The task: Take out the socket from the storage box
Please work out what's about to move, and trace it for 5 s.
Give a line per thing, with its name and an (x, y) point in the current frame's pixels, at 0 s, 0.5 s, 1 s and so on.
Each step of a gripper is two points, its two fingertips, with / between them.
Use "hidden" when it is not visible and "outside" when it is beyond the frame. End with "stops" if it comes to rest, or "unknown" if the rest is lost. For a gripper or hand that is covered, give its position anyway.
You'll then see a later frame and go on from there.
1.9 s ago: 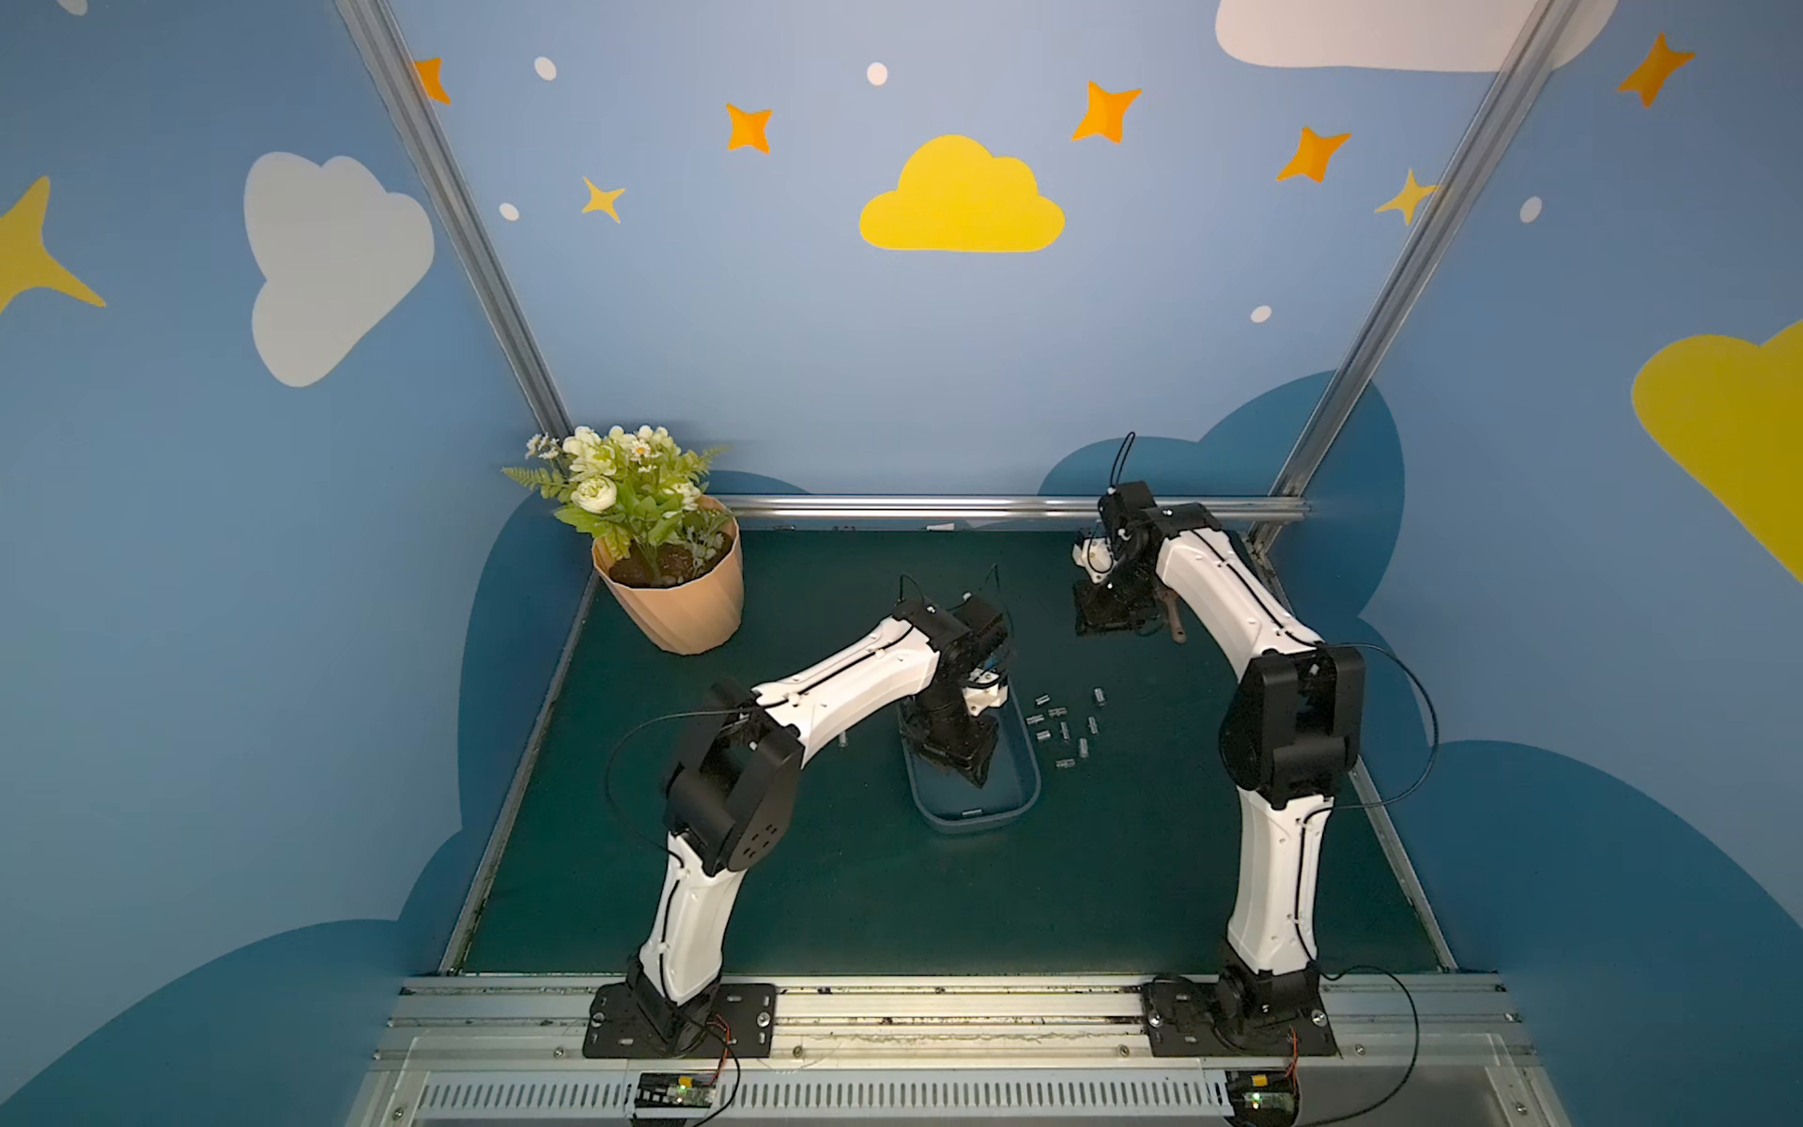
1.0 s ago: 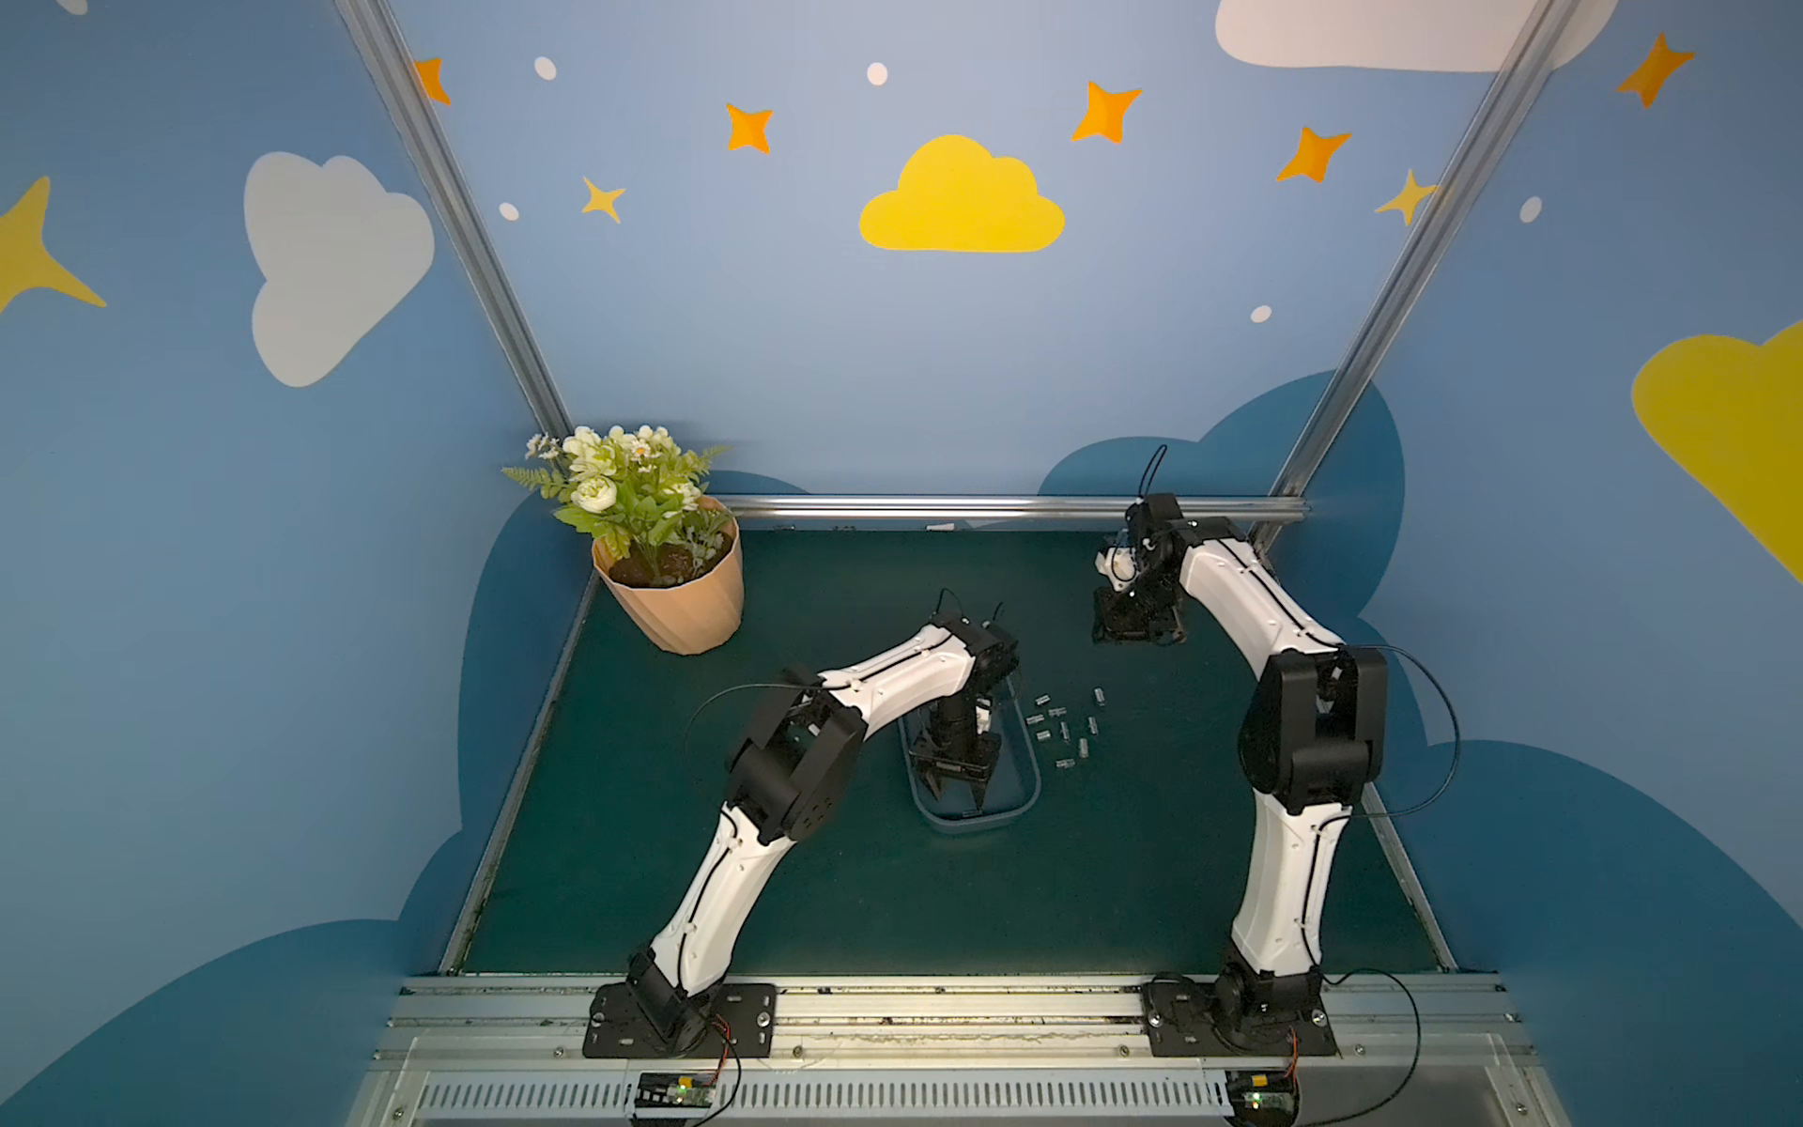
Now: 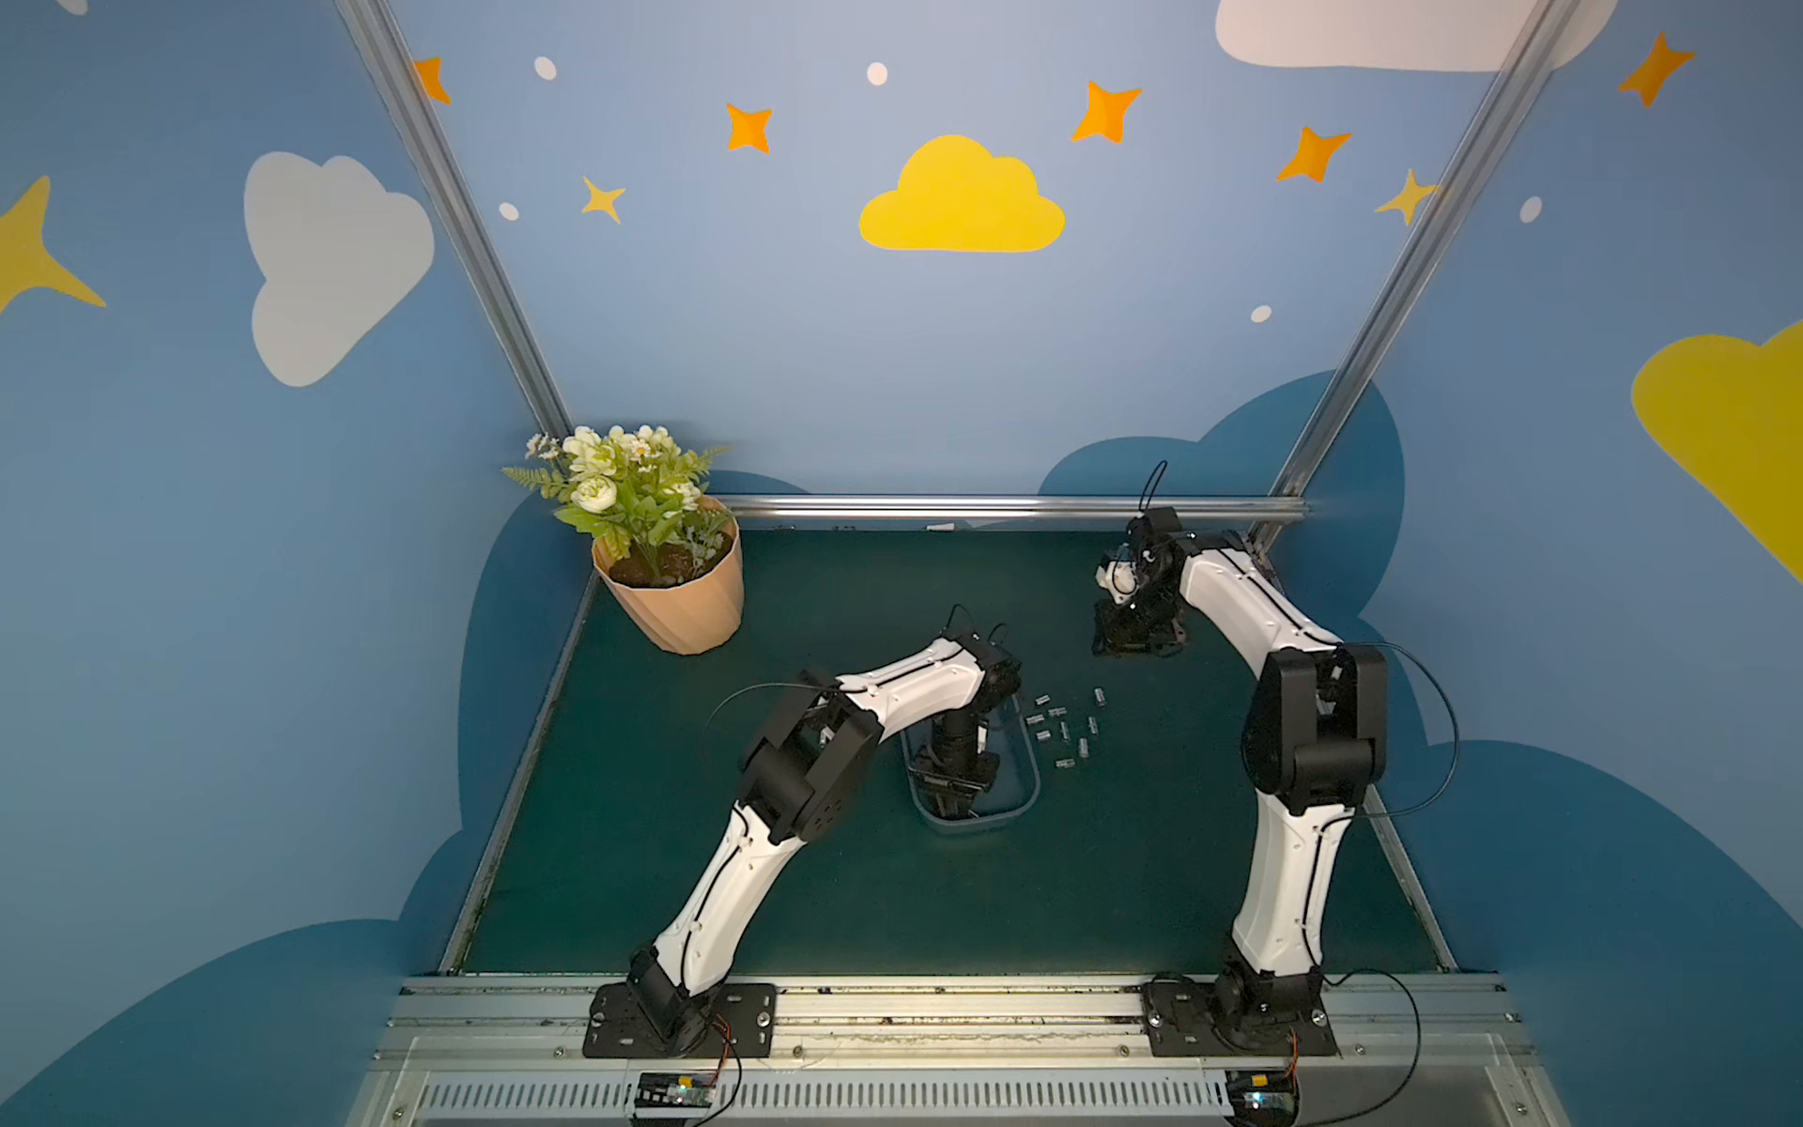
small metal socket: (972, 809) (987, 801) (987, 798) (986, 797) (994, 792) stops
left gripper: (938, 811)/(969, 809) (953, 777)/(969, 776) (941, 793)/(976, 797) (938, 806)/(973, 805) (942, 789)/(966, 787) (947, 764)/(958, 764) (937, 742)/(949, 742) (902, 684)/(920, 684) (861, 665)/(889, 665) (842, 658)/(883, 658) (857, 662)/(898, 661)
right gripper: (1096, 654)/(1116, 656) (1098, 651)/(1118, 654) (1099, 653)/(1118, 656) (1099, 654)/(1118, 656) (1099, 655)/(1118, 658) (1099, 656)/(1118, 659) (1087, 660)/(1107, 663) (1035, 682)/(1055, 683) (1014, 714)/(1035, 716) (1009, 726)/(1023, 726) (1008, 724)/(1020, 724)

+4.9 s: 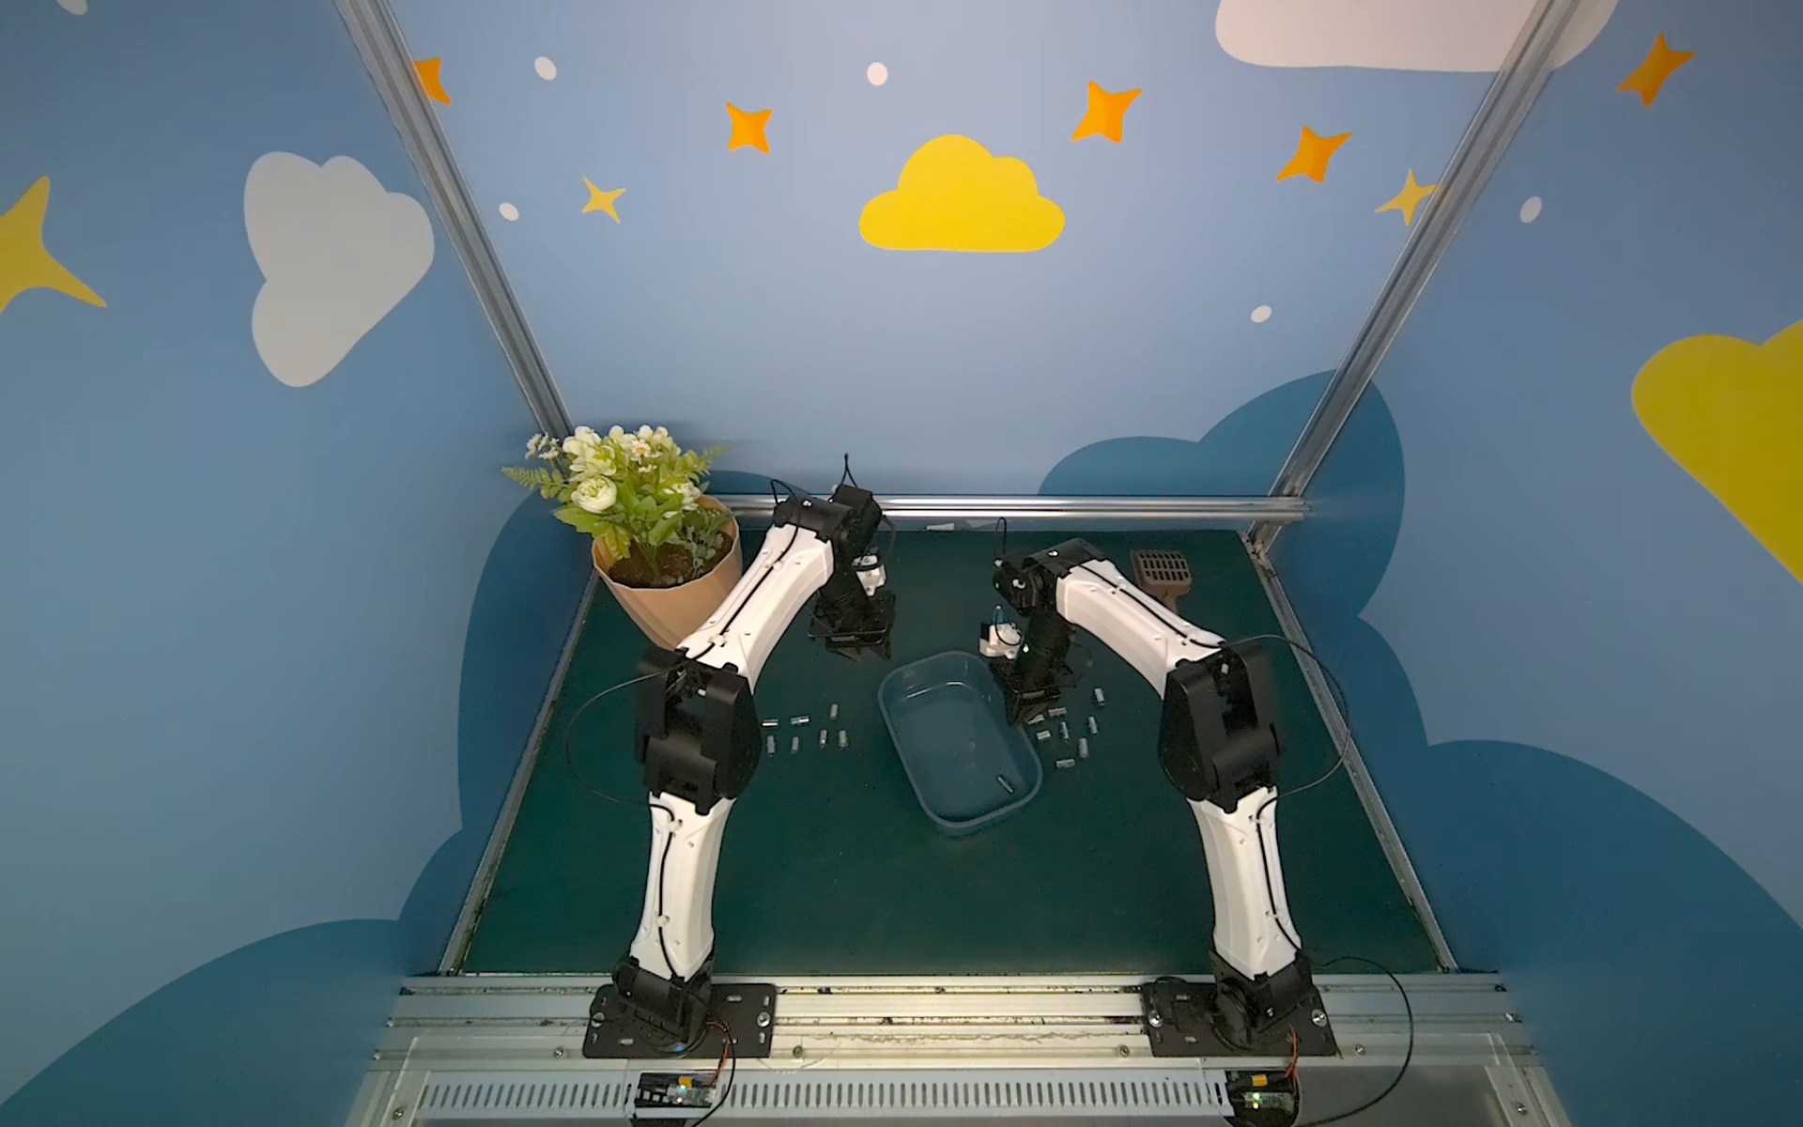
left gripper: (842, 656)/(885, 656) (916, 682)/(952, 679) (966, 747)/(995, 752) (972, 760)/(996, 765) (977, 773)/(997, 778) (977, 778)/(994, 783) (968, 773)/(985, 776) (972, 772)/(988, 775) stops
right gripper: (1009, 724)/(1020, 724) (1006, 724)/(1023, 724) (1059, 648)/(1087, 654) (1058, 666)/(1086, 672) (1057, 685)/(1085, 691) (1057, 697)/(1085, 702) (1059, 698)/(1087, 704) stops

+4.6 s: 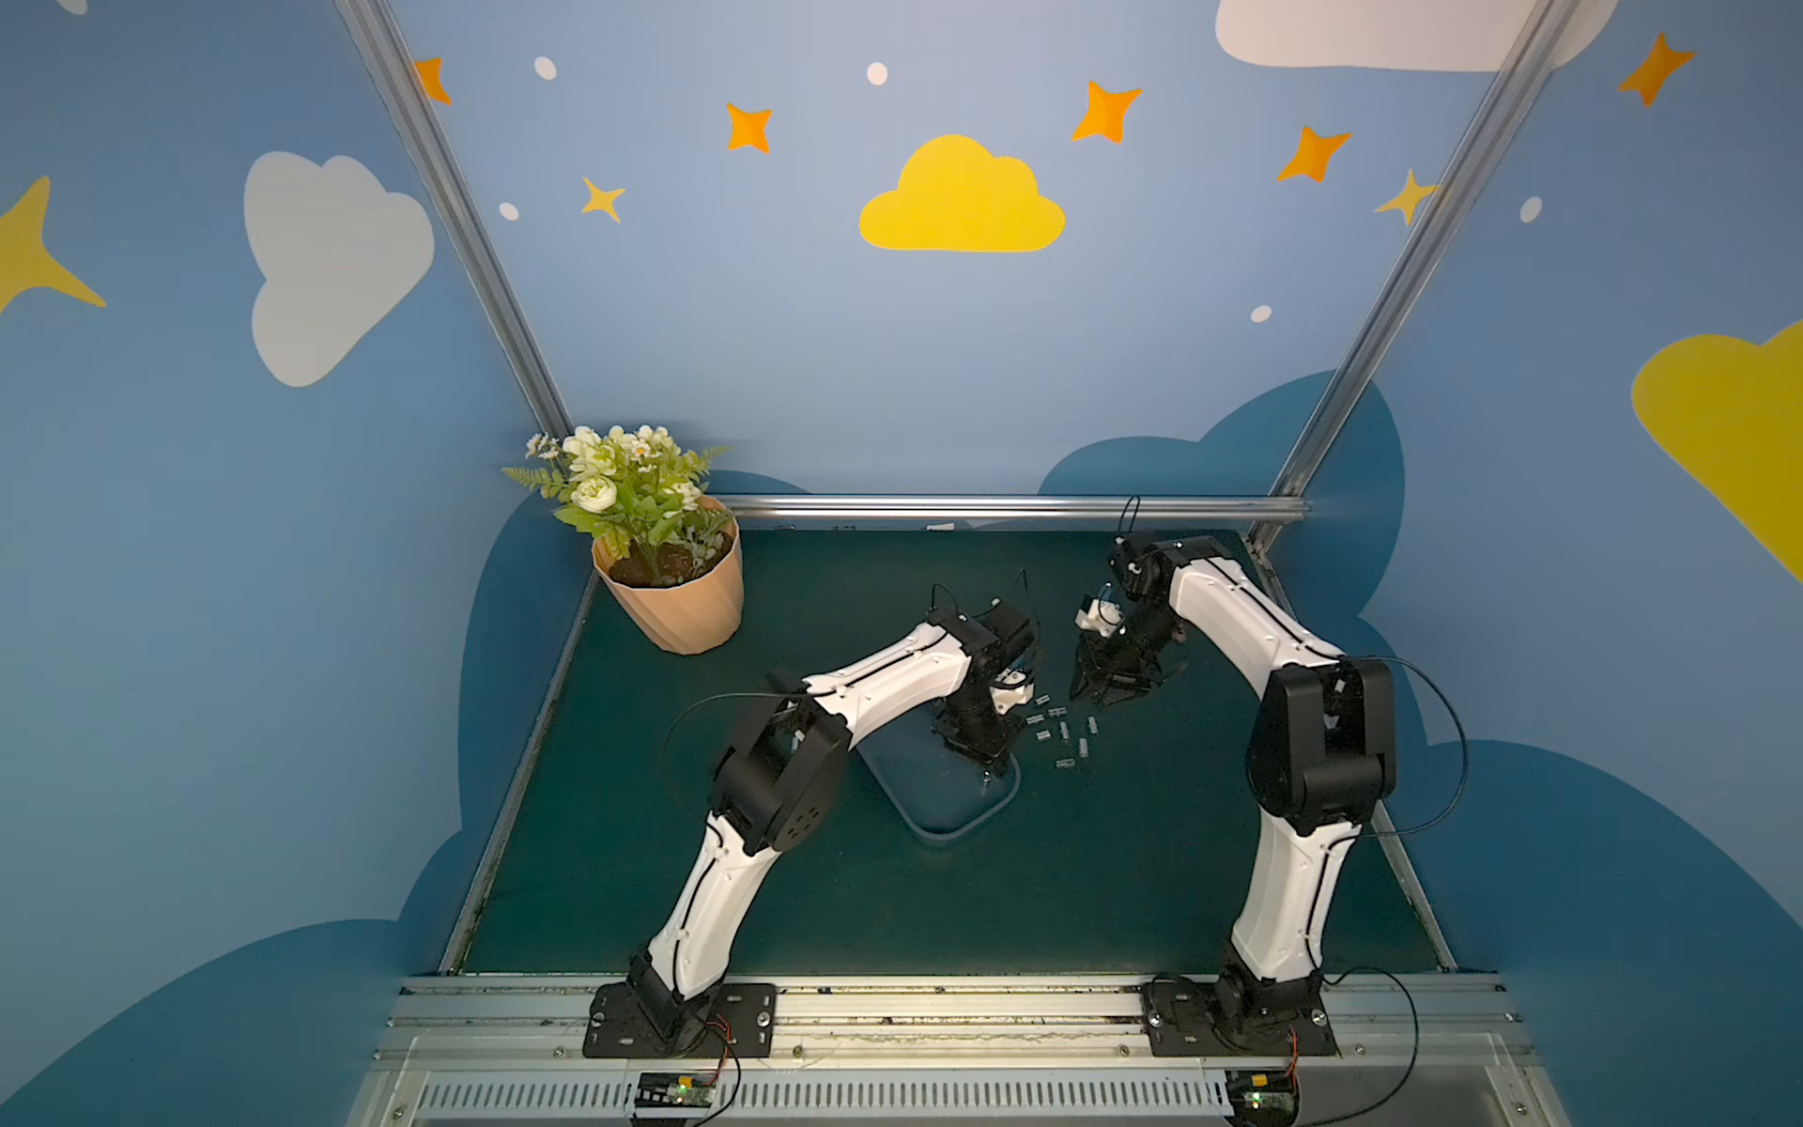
small metal socket: (989, 775) (988, 776) (987, 777) (985, 778) (983, 778) hidden hidden (814, 687) stops
left gripper: (986, 772)/(1003, 775) (983, 773)/(998, 777) (979, 774)/(994, 779) (978, 775)/(988, 780) (966, 751)/(975, 754) (913, 691)/(922, 691) (844, 680)/(853, 680) (807, 684)/(816, 684) (805, 677)/(816, 677) (800, 665)/(814, 665) (758, 718)/(769, 713)
right gripper: (1071, 702)/(1096, 707) (1072, 703)/(1097, 708) (1073, 704)/(1098, 709) (1073, 705)/(1099, 711) (1072, 699)/(1099, 705) (1069, 683)/(1097, 689) (1065, 686)/(1093, 691) (1062, 692)/(1090, 697) (1066, 693)/(1094, 699) (1071, 693)/(1099, 699) (1113, 687)/(1118, 696)

